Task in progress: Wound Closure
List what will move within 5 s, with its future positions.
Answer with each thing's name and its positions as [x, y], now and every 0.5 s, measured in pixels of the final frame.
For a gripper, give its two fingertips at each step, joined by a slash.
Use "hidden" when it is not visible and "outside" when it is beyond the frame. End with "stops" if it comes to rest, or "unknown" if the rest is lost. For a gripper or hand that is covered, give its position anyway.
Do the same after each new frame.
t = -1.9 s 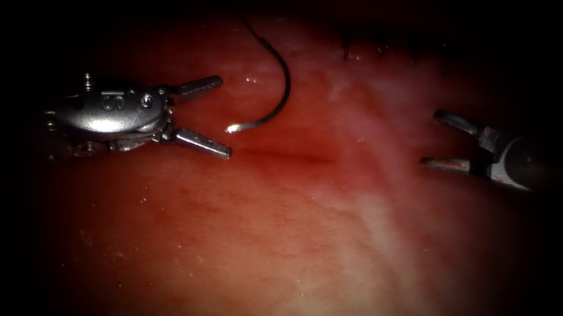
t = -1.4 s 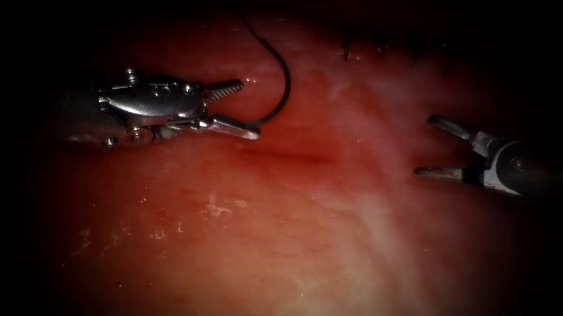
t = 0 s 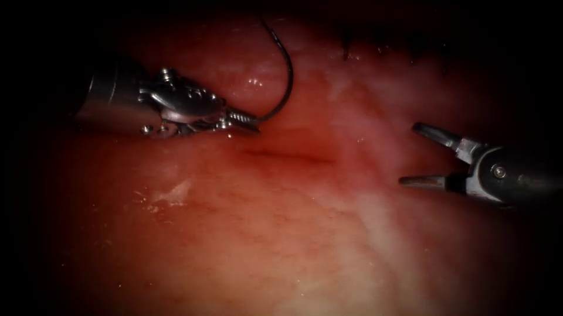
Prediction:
curved suture needle: [273, 90] [276, 93] [280, 97] [281, 102] [281, 107] [290, 107] [292, 106] [286, 103] [281, 100] [275, 96] [268, 90]
black suture thread: [263, 19] [274, 17] [284, 15] [287, 17] [288, 20] [301, 22] [299, 24] [278, 28] [257, 31] [233, 37] [205, 45]
left gripper: [258, 121]/[259, 131] [256, 125]/[257, 138] [255, 129]/[255, 145] [253, 133]/[253, 151] [250, 130]/[249, 158] [239, 94]/[241, 168] [242, 80]/[244, 171] [263, 99]/[264, 163] [284, 118]/[283, 154] [295, 126]/[293, 144] [289, 117]/[289, 129]
right gripper: [413, 126]/[399, 182] [382, 106]/[364, 156] [351, 85]/[328, 130] [311, 68]/[293, 99] [277, 57]/[267, 72] [287, 58]/[281, 75] [288, 60]/[285, 79] [277, 64]/[275, 86] [265, 68]/[265, 93] [259, 62]/[253, 94] [262, 42]/[238, 85]

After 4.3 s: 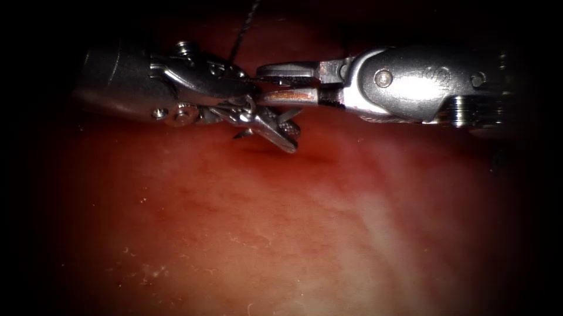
curved suture needle: [277, 98] [271, 92] [265, 86] [260, 81] [261, 83] [276, 84] [301, 85] [310, 92] [299, 102] [288, 112] [278, 121]
black suture thread: [244, 33] [216, 42] [189, 50] [166, 58] [147, 86] [143, 118] [209, 94] [282, 68] [274, 90] [266, 112] [259, 132]
left gripper: [297, 130]/[295, 149] [292, 121]/[291, 135] [286, 111]/[287, 121] [281, 104]/[283, 110] [281, 104]/[283, 111] [270, 88]/[280, 123] [255, 84]/[270, 159] [258, 131]/[262, 196] [262, 153]/[265, 200] [266, 175]/[268, 205] [269, 193]/[270, 209]
right gripper: [258, 70]/[259, 97] [261, 50]/[244, 89] [263, 30]/[229, 80] [267, 15]/[220, 72] [265, 22]/[233, 63] [271, 30]/[257, 50] [297, 32]/[286, 52] [299, 43]/[292, 61] [284, 55]/[279, 74] [269, 67]/[266, 86] [256, 78]/[254, 97]

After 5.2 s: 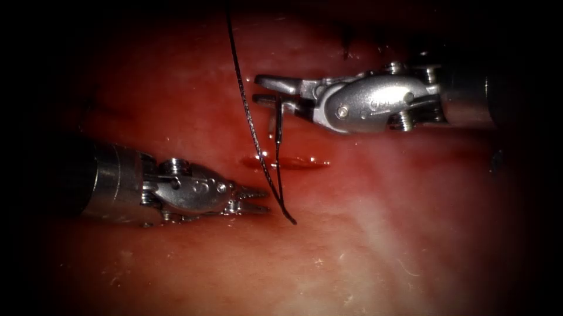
curved suture needle: [276, 122] [267, 123] [260, 139] [259, 157] [257, 176] [269, 179] [264, 179] [257, 179] [250, 173] [242, 176] [245, 179]
black suture thread: [257, 136] [246, 142] [229, 153] [227, 155] [226, 158] [241, 158] [259, 156] [247, 154] [211, 149] [189, 141] [196, 135]
left gripper: [267, 193]/[269, 210] [265, 193]/[267, 210] [259, 193]/[261, 210] [255, 191]/[256, 207] [250, 189]/[251, 205] [248, 189]/[248, 205] [247, 190]/[248, 205] [247, 190]/[248, 205] [246, 190]/[247, 205] stops
right gripper: [255, 79]/[252, 98] [245, 79]/[243, 97] [238, 96]/[238, 113] [238, 116]/[236, 133] [237, 136]/[235, 152] [249, 142]/[248, 159] [246, 144]/[246, 162] [239, 144]/[238, 162] [232, 140]/[229, 158] [221, 145]/[219, 164] [224, 148]/[221, 167]

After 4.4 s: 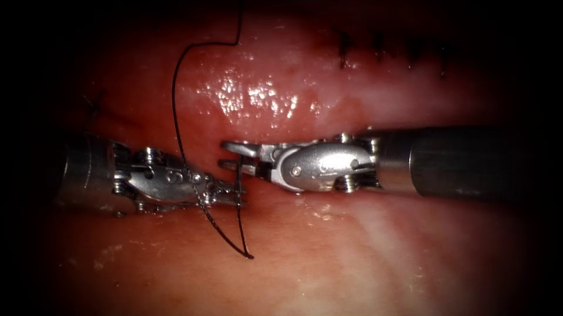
curved suture needle: [241, 176] [244, 178] [247, 181] [251, 185] [255, 190] [259, 195] [261, 195] [262, 186] [262, 179] [263, 174] [266, 162]
black suture thread: [187, 142] [194, 136] [202, 131] [208, 125] [214, 118] [220, 112] [227, 108] [235, 109] [241, 109] [241, 105] [250, 93]
left gripper: [246, 190]/[247, 205] [244, 190]/[244, 204] [242, 189]/[241, 202] [241, 189]/[240, 202] [241, 190]/[241, 204] [242, 192]/[241, 205] [245, 194]/[245, 206] [253, 197]/[252, 206] stops
right gripper: [221, 145]/[218, 163] [223, 147]/[221, 166] [226, 150]/[224, 169] [229, 154]/[228, 174] [234, 163]/[233, 181] [238, 172]/[239, 188] [247, 170]/[249, 191] [263, 152]/[265, 189] [272, 136]/[274, 185] [252, 132]/[257, 173] [250, 136]/[250, 152]

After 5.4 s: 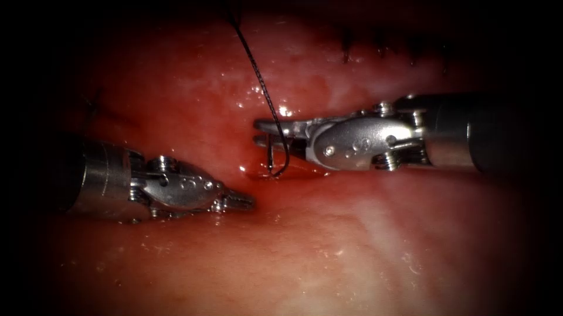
curved suture needle: [270, 150] [274, 138] [278, 126] [279, 117] [280, 109] [281, 101] [275, 99] [277, 96] [279, 85] [278, 76] [277, 69]
black suture thread: [262, 87] [280, 81] [297, 75] [303, 69] [309, 63] [315, 58] [301, 58] [302, 56] [294, 36] [281, 21] [272, 16]
left gripper: [255, 200]/[253, 207] [257, 200]/[255, 208] [259, 200]/[257, 208] [259, 197]/[257, 205] [259, 194]/[258, 202] [259, 190]/[259, 198] [262, 190]/[261, 198] [262, 190]/[261, 197] [262, 192]/[261, 199] stops
right gripper: [254, 124]/[253, 140] [258, 111]/[257, 128] [261, 99]/[260, 116] [263, 92]/[261, 109] [265, 85]/[262, 102] [267, 78]/[263, 95] [261, 74]/[258, 91] [263, 68]/[260, 86] [265, 60]/[261, 74] [265, 46]/[260, 58] [265, 28]/[259, 42]

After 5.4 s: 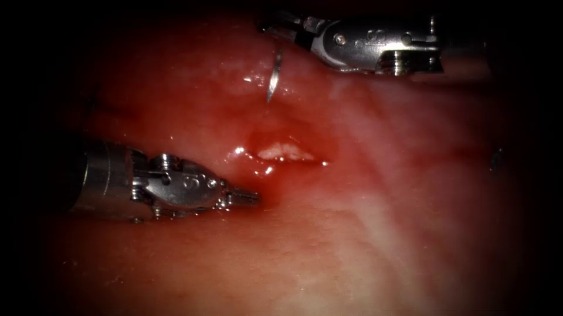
curved suture needle: [276, 63] [275, 75] [274, 88] [270, 99] [264, 110] [259, 120] [258, 126] [264, 121] [271, 112] [272, 115] [260, 158]
black suture thread: [266, 12] [262, 22] [259, 32] [254, 41] [247, 49] [243, 54] [250, 49] [262, 40] [275, 31] [281, 28] [257, 45]
left gripper: [260, 196]/[259, 204] [259, 195]/[258, 203] [257, 195]/[256, 203] [256, 195]/[255, 202] [254, 194]/[253, 202] [253, 193]/[252, 201] [253, 193]/[252, 201] [252, 195]/[252, 203] stops
right gripper: [265, 14]/[258, 28] [263, 27]/[258, 42] [262, 40]/[258, 56] [258, 54]/[255, 70] [250, 69]/[248, 86] [244, 83]/[242, 100] [244, 91]/[241, 106] [251, 86]/[247, 100] [259, 79]/[255, 91] [262, 82]/[259, 91] [246, 126]/[244, 137]

